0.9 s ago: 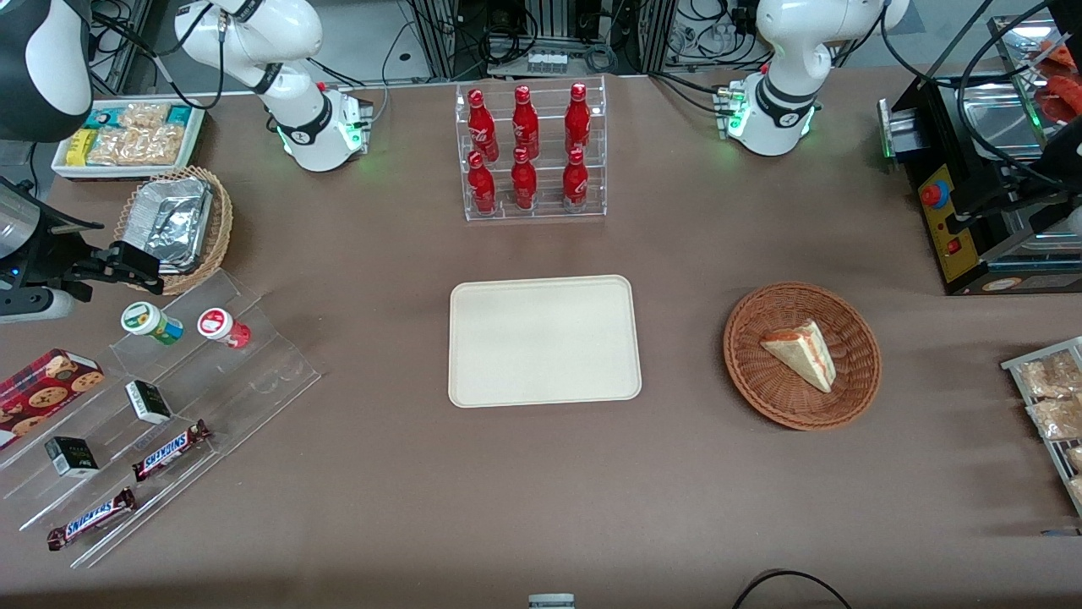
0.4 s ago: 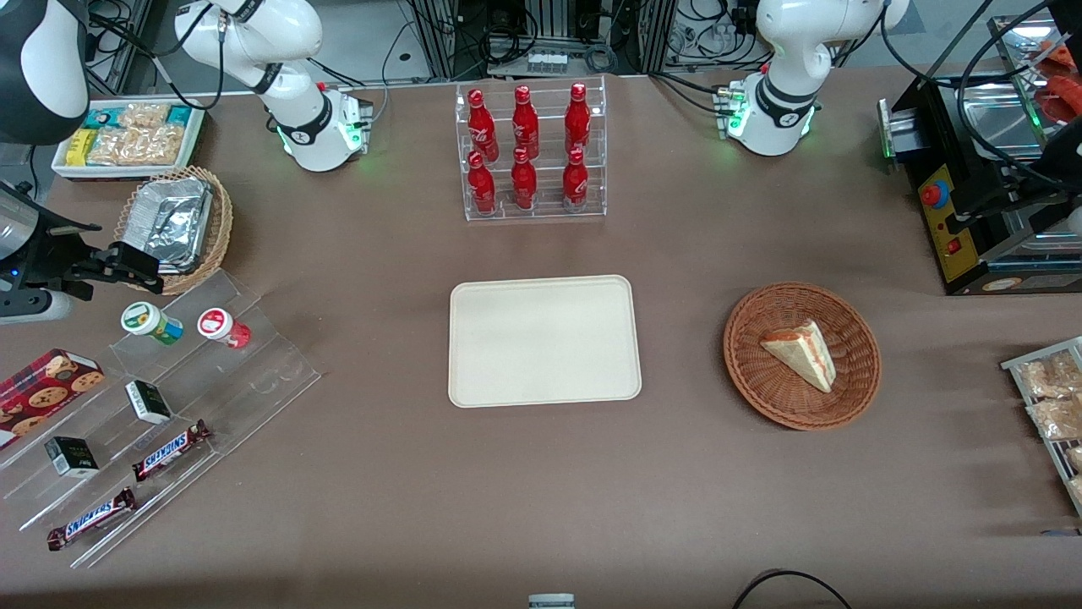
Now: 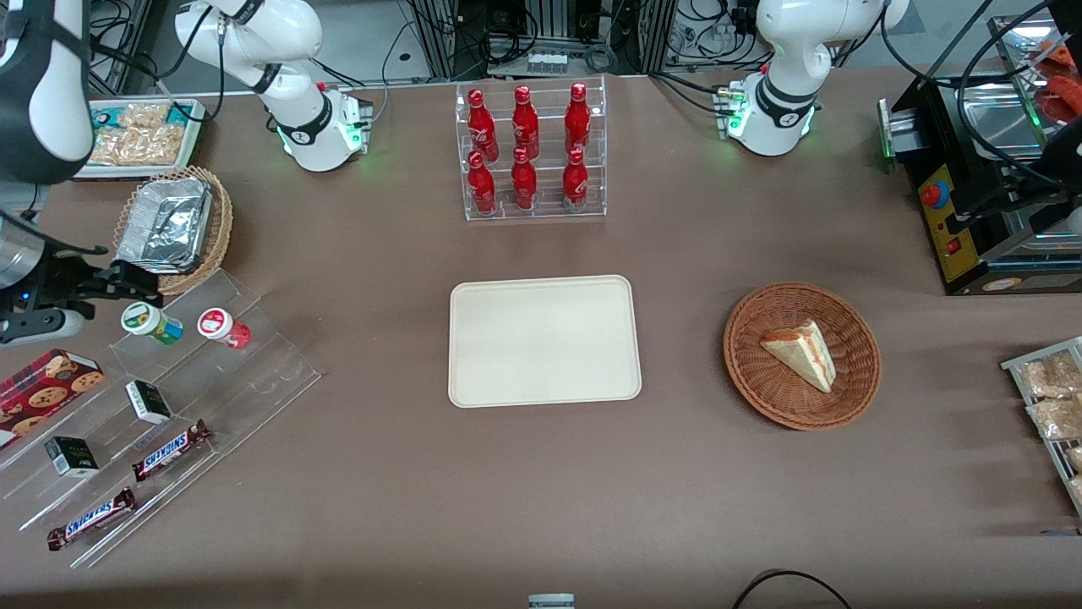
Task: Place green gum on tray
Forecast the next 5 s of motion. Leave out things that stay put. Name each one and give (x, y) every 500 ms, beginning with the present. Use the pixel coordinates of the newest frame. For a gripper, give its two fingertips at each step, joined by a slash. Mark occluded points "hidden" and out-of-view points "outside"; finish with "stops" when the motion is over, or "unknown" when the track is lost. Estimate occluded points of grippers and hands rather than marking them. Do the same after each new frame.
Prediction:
green gum canister with white lid: (151, 323) (151, 323) (151, 323) (151, 323) (151, 323) (150, 324) (148, 326) (146, 328) (121, 334) (171, 332) (280, 326)
gripper: (97, 313)/(159, 303) (76, 332)/(134, 309) (99, 341)/(151, 315) (111, 343)/(162, 318) (118, 337)/(167, 313) (120, 335)/(168, 312) (127, 333)/(165, 314) (130, 334)/(160, 319) (99, 341)/(133, 323) (145, 341)/(180, 320) (277, 310)/(312, 295)

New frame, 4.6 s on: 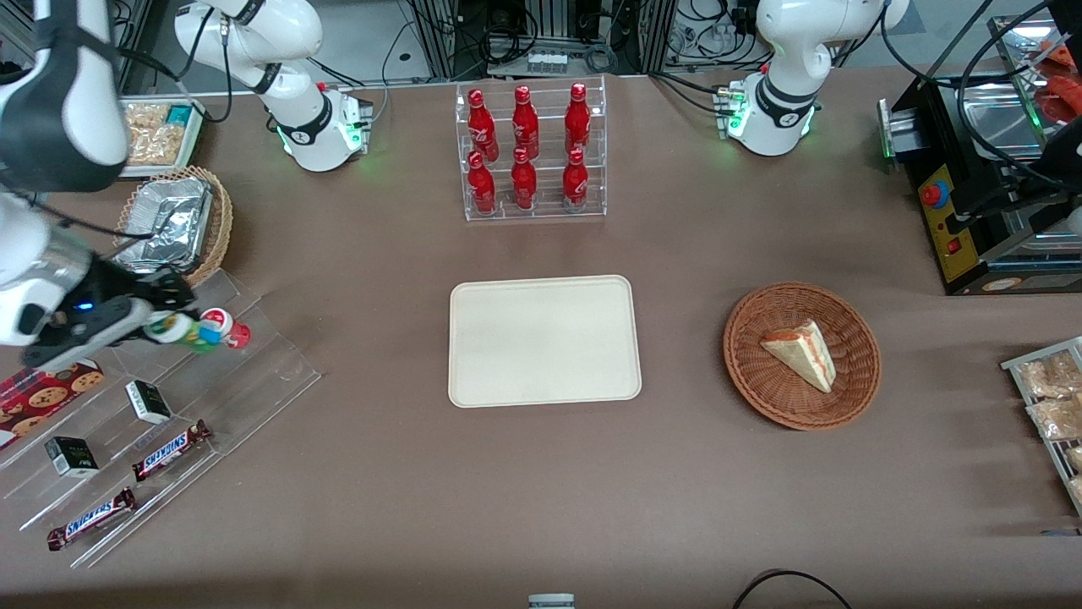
green gum canister with white lid: (183, 332) (301, 324) (419, 317) (513, 313) (524, 319) (535, 326) (536, 326) hidden (536, 326) stops
gripper: (165, 337)/(200, 317) (308, 300)/(343, 287) (426, 297)/(459, 292) (502, 305)/(532, 304) (522, 314)/(550, 313) (526, 325)/(553, 324) (516, 329)/(560, 328) (478, 325)/(529, 324) (345, 298)/(404, 292) (205, 280)/(267, 272) (137, 276)/(199, 275)

